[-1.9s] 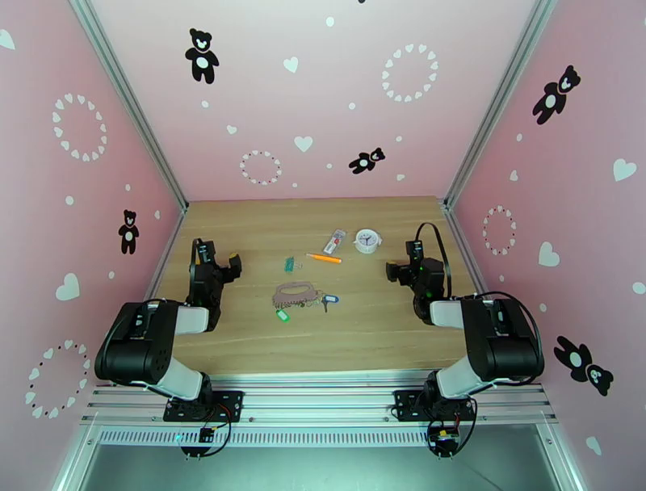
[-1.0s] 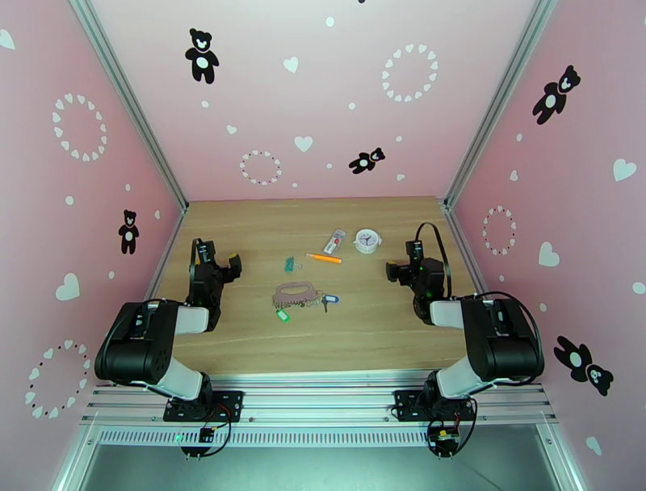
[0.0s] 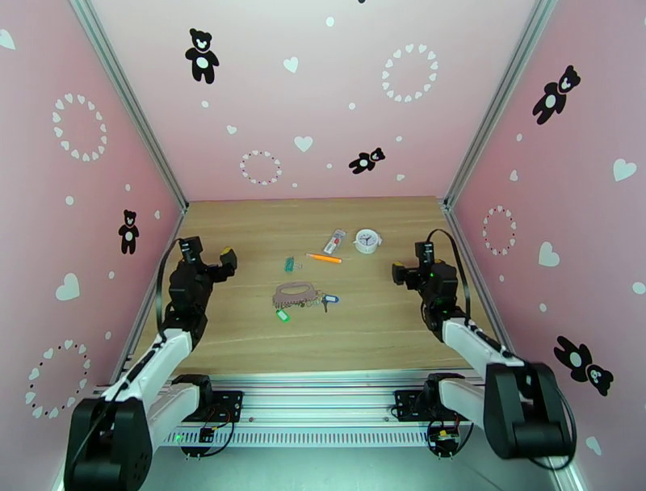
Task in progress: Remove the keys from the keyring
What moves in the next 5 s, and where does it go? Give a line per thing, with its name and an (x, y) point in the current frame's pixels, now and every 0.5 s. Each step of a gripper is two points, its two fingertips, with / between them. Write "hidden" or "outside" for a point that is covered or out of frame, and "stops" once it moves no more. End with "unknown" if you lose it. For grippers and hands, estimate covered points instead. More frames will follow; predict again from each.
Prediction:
left gripper: (228, 250)/(223, 253) (230, 253)/(218, 255) (261, 263)/(247, 260) (310, 276)/(298, 266) (317, 287)/(307, 277) (322, 296)/(312, 286) (321, 300)/(313, 290) (319, 301)/(313, 292) stops
right gripper: (395, 264)/(401, 265) (404, 273)/(415, 273) (395, 281)/(408, 276) (372, 289)/(388, 277) (369, 285)/(385, 273) (366, 283)/(383, 271) stops

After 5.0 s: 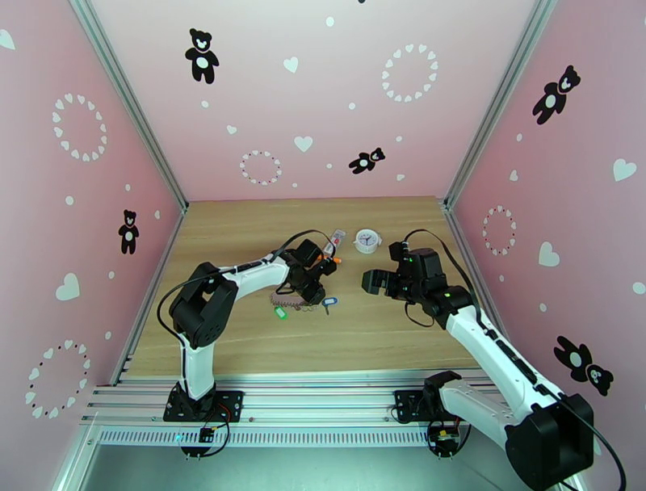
metal key holder plate with rings and green tag: (293, 298) (293, 298) (292, 297) (292, 297) (292, 297) (293, 296) (301, 290) (308, 285) (310, 279) (313, 274) (332, 278)
key with blue tag: (328, 303) (329, 302) (327, 301) (327, 301) (327, 301) (326, 299) (323, 287) (319, 275) (325, 268) (332, 260) (334, 257)
left gripper: (317, 301)/(318, 292) (318, 302)/(319, 295) (317, 300)/(318, 296) (317, 300)/(318, 298) (317, 300)/(318, 298) (316, 297)/(318, 295) (314, 283)/(315, 281) (312, 269)/(313, 267) (317, 261)/(318, 259) (322, 254)/(323, 252) (324, 251)/(325, 249)
right gripper: (366, 281)/(383, 270) (366, 281)/(383, 270) (366, 281)/(383, 270) (366, 281)/(383, 270) (366, 281)/(383, 270) (366, 280)/(382, 269) (364, 277)/(378, 265) (361, 274)/(374, 261) (350, 274)/(358, 256) (338, 275)/(343, 252) (327, 268)/(330, 249)

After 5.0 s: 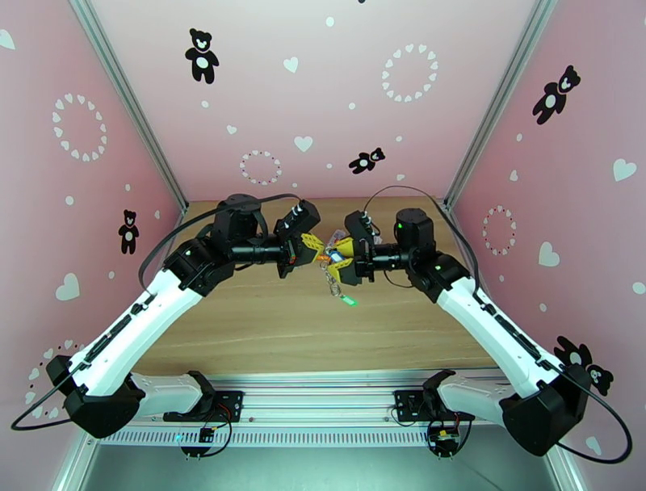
metal key holder plate with rings and green tag: (332, 278) (321, 278) (321, 276) (325, 274) (329, 273) (335, 278) (329, 275) (331, 281) (333, 287) (328, 292) (327, 293)
key with blue tag: (334, 257) (333, 259) (333, 260) (333, 262) (337, 258) (339, 259) (336, 260) (334, 263) (337, 271) stops
left gripper: (324, 251)/(325, 249) (324, 252)/(325, 250) (324, 254)/(325, 252) (323, 255)/(324, 252) (319, 256)/(318, 246) (315, 269)/(306, 253) (321, 274)/(308, 253) (321, 275)/(308, 255) (318, 284)/(306, 263) (318, 289)/(308, 268) (321, 286)/(312, 267)
right gripper: (327, 268)/(330, 249) (328, 267)/(331, 252) (330, 262)/(332, 254) (333, 261)/(334, 257) (336, 254)/(336, 252) (337, 253)/(337, 250) (334, 253)/(334, 250) (332, 257)/(332, 254) (337, 267)/(337, 264) stops

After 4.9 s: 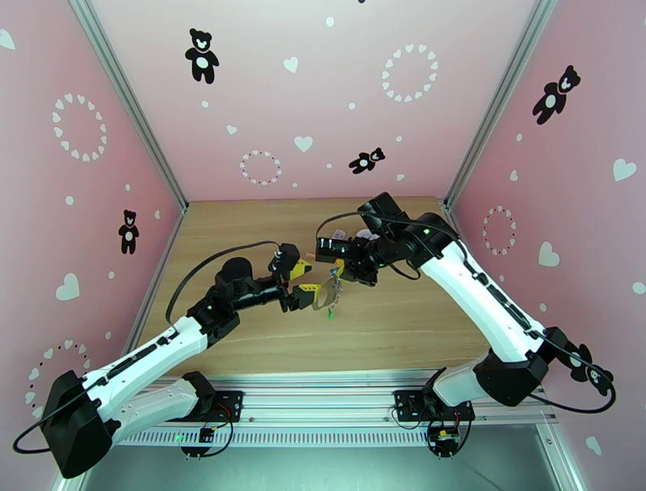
metal key holder plate with rings and green tag: (327, 294) (326, 290) (326, 289) (326, 289) (325, 288) (323, 287) (327, 283) (333, 279) (328, 279) stops
left gripper: (321, 287)/(312, 268) (323, 284)/(315, 265) (325, 279)/(319, 264) (327, 274)/(323, 263) (327, 272)/(324, 264) (326, 269)/(325, 265) (326, 266)/(325, 264) (326, 263)/(326, 261) (328, 259)/(328, 257) (328, 253)/(328, 251) (329, 251)/(329, 249)
right gripper: (338, 271)/(338, 268) (334, 268)/(334, 265) (334, 267)/(334, 264) (334, 267)/(334, 264) (337, 268)/(337, 264) (340, 269)/(340, 265) (338, 267)/(341, 261) (334, 264)/(341, 256) (334, 256)/(337, 251) stops

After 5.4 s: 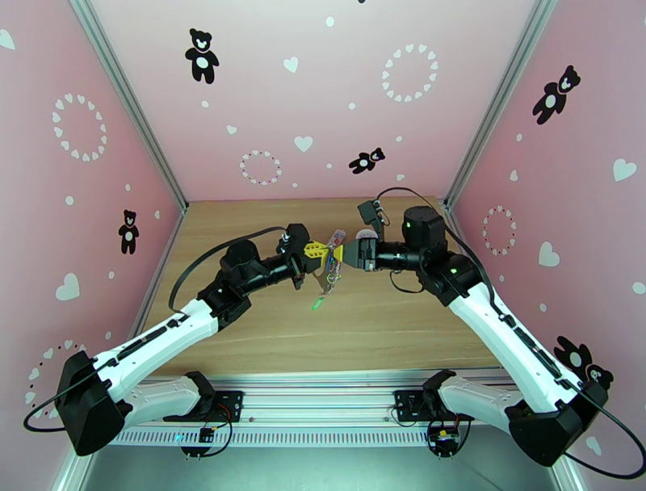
metal key holder plate with rings and green tag: (325, 275) (332, 270) (335, 266) (328, 272) (327, 271) (331, 270) (330, 269) (332, 267) (331, 276) (330, 283) (331, 284)
left gripper: (329, 251)/(329, 249) (329, 251)/(329, 249) (329, 251)/(329, 249) (329, 251)/(329, 249) (329, 250)/(329, 248) (329, 249)/(329, 247) (330, 248)/(329, 245) (328, 252)/(326, 246) (327, 262)/(322, 251) (329, 270)/(321, 255) (334, 274)/(327, 257)

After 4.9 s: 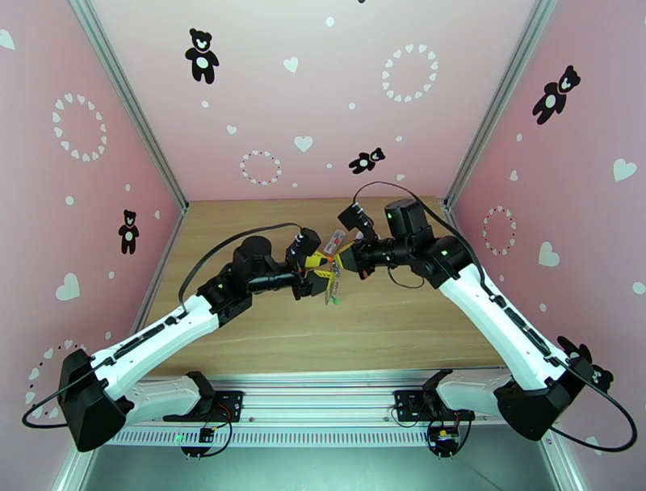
key with blue tag: (335, 269) (334, 270) (335, 274) (336, 274) (335, 274) (334, 274) (335, 274) (334, 273) (336, 276) (338, 279) (340, 281)
left gripper: (334, 275)/(326, 258) (333, 274)/(326, 259) (329, 278)/(324, 264) (331, 276)/(328, 267) (332, 275)/(330, 269) (332, 275)/(331, 272) (332, 275)/(331, 273) (330, 273)/(330, 271) (329, 270)/(328, 266) (327, 270)/(325, 262) (325, 271)/(322, 258)

